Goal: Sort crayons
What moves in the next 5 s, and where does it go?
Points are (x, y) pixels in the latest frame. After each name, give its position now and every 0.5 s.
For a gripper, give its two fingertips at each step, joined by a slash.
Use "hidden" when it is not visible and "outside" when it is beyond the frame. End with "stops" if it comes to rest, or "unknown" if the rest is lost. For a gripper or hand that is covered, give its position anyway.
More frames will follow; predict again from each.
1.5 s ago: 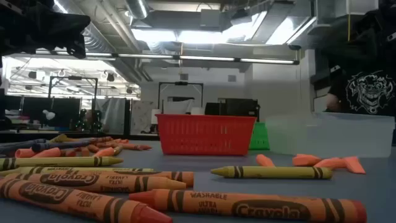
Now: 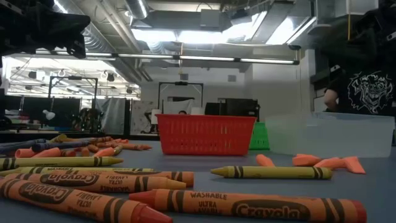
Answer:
robot's left gripper: (90, 20)/(90, 20) (90, 20)/(90, 20) (90, 20)/(90, 20) (103, 34)/(103, 34) (105, 37)/(105, 37) stops
robot's right gripper: (324, 49)/(324, 49) (324, 33)/(324, 33) (311, 39)/(310, 46) (309, 44)/(316, 51) (299, 73)/(310, 75) (299, 118)/(310, 119) (296, 128)/(307, 128) (291, 135)/(302, 134) (296, 138)/(307, 136) (301, 139)/(312, 137) (300, 144)/(310, 142)

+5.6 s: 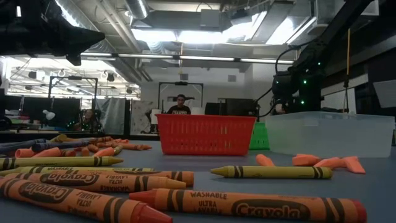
orange crayon: hidden hidden hidden hidden hidden hidden hidden hidden (247, 100) (239, 95) (222, 90)
robot's right gripper: (306, 146)/(314, 144) (307, 146)/(312, 145) (310, 147)/(314, 146) (312, 148)/(314, 147) (312, 147)/(313, 147) (304, 134)/(305, 133) (273, 120)/(273, 121) (250, 100)/(250, 101) (247, 99)/(247, 100) (237, 91)/(237, 92) (222, 89)/(222, 90)

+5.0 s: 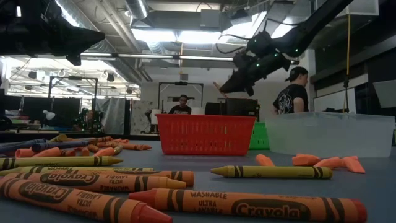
orange crayon: (220, 90) (221, 108) hidden hidden hidden hidden hidden hidden hidden hidden hidden
robot's right gripper: (221, 91)/(221, 91) (221, 108)/(221, 109) (223, 109)/(225, 112) (260, 112)/(264, 113) (293, 133)/(297, 132) (293, 137)/(298, 135) (297, 142)/(301, 140) (298, 147)/(302, 145) (301, 147)/(301, 146) (296, 137)/(296, 137) (261, 116)/(261, 116)

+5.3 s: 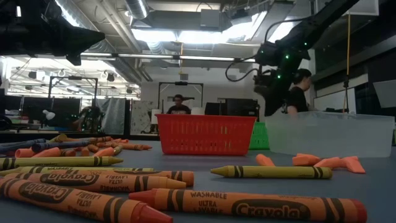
robot's right gripper: (268, 118)/(268, 118) (277, 137)/(279, 136) (281, 142)/(285, 141) (280, 142)/(285, 141) (282, 148)/(285, 148) (283, 148)/(284, 147) (279, 127)/(280, 127) (259, 118)/(259, 118) (255, 117)/(254, 118) (256, 118)/(255, 119) (272, 123)/(272, 124)

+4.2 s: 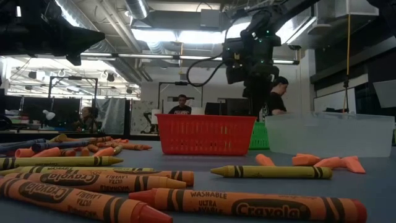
robot's left gripper: (105, 37)/(105, 37) (105, 37)/(105, 37) (105, 37)/(105, 37) (105, 37)/(105, 37) (105, 37)/(105, 37) (105, 37)/(105, 37) (105, 38)/(105, 38) (107, 37)/(107, 37) (105, 30)/(105, 30) (123, 21)/(123, 17) (148, 35)/(149, 32)
robot's right gripper: (254, 116)/(253, 117) (264, 118)/(263, 119) (274, 131)/(276, 131) (274, 140)/(276, 139) (279, 147)/(280, 147) (279, 147)/(279, 147) (283, 131)/(283, 131) (286, 106)/(286, 106) (314, 111)/(313, 112) (312, 118)/(311, 118) (314, 117)/(307, 118)

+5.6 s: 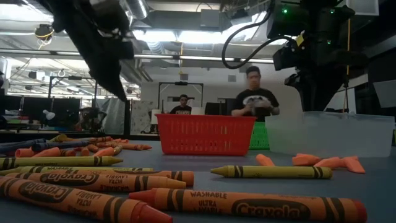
red crayon: (116, 141) (116, 141) (116, 141) (118, 137) (143, 109) (204, 77) (213, 95) hidden hidden hidden hidden
robot's left gripper: (125, 103)/(125, 102) (115, 136)/(114, 136) (116, 146)/(115, 147) (116, 146)/(116, 146) (161, 105)/(161, 105) (215, 65)/(215, 65) (217, 93)/(218, 93) (216, 90)/(219, 90) (198, 70)/(200, 69) (154, 80)/(156, 78) (110, 110)/(113, 109)
robot's right gripper: (314, 117)/(307, 118) (314, 117)/(307, 118) (314, 117)/(307, 118) (320, 98)/(313, 100) (320, 82)/(313, 85) (315, 81)/(308, 84) (312, 80)/(306, 83) stops

